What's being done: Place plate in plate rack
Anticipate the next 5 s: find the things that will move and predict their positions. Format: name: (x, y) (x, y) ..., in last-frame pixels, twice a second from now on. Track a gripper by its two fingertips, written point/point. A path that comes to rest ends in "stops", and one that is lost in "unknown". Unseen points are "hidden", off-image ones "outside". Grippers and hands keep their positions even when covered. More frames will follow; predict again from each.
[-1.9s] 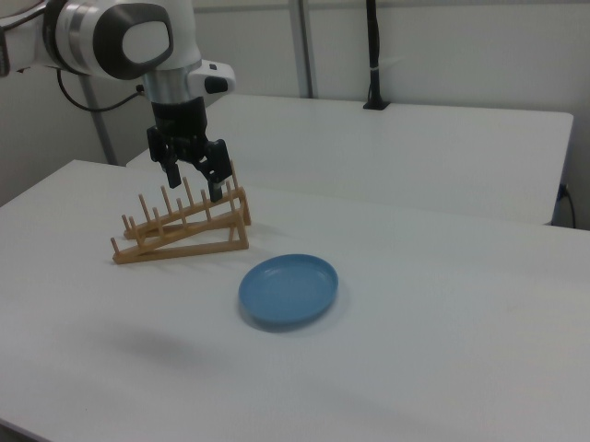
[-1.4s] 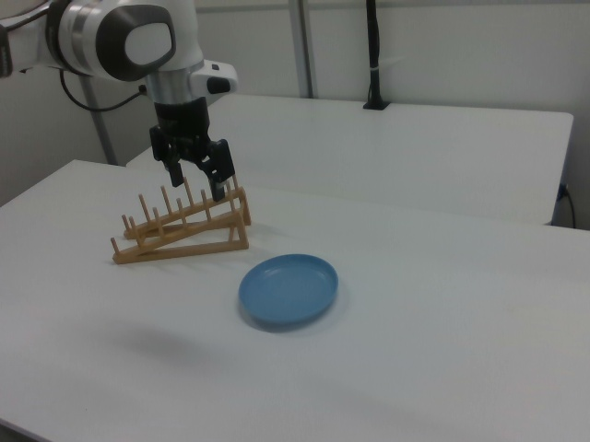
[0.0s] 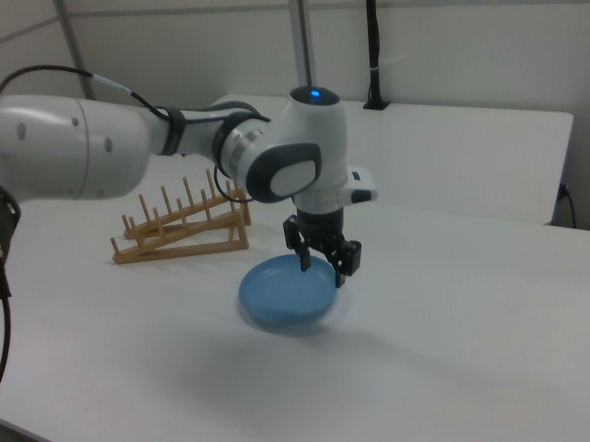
blue plate: (289, 290) (289, 290) (290, 290) (290, 290) (291, 290) (292, 291) (292, 291) (293, 285) (292, 263) (284, 202) (275, 144)
gripper: (341, 284)/(308, 270) (344, 309)/(317, 296) (349, 314)/(324, 302) (349, 309)/(332, 301) (344, 308)/(333, 302) (343, 309)/(333, 304) (338, 310)/(331, 307) (336, 300)/(333, 298) (336, 277)/(334, 276) (337, 227)/(335, 226) (317, 130)/(314, 130)

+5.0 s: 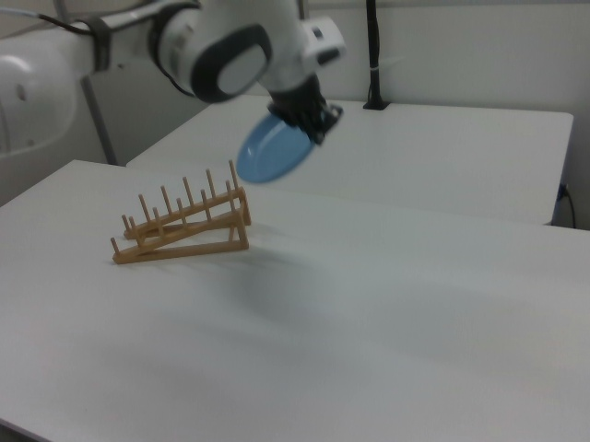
blue plate: (277, 146) (251, 112) (230, 106) (213, 109) (209, 125) (206, 141) (203, 156) (200, 169) (197, 182) stops
gripper: (320, 138)/(318, 138) (286, 80)/(283, 80) (251, 79)/(249, 80) (229, 73)/(227, 75) (218, 95)/(217, 96) (220, 109)/(218, 110) (211, 116)/(209, 118) (208, 127)/(206, 129) (210, 126)/(196, 143) (202, 120)/(180, 143) (192, 130)/(168, 128)

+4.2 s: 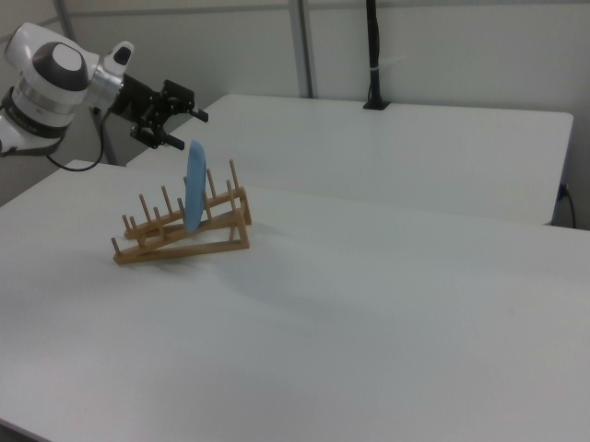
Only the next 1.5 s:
gripper: (207, 120)/(186, 145) (200, 116)/(179, 132) (190, 130)/(165, 121) (193, 143)/(165, 129)

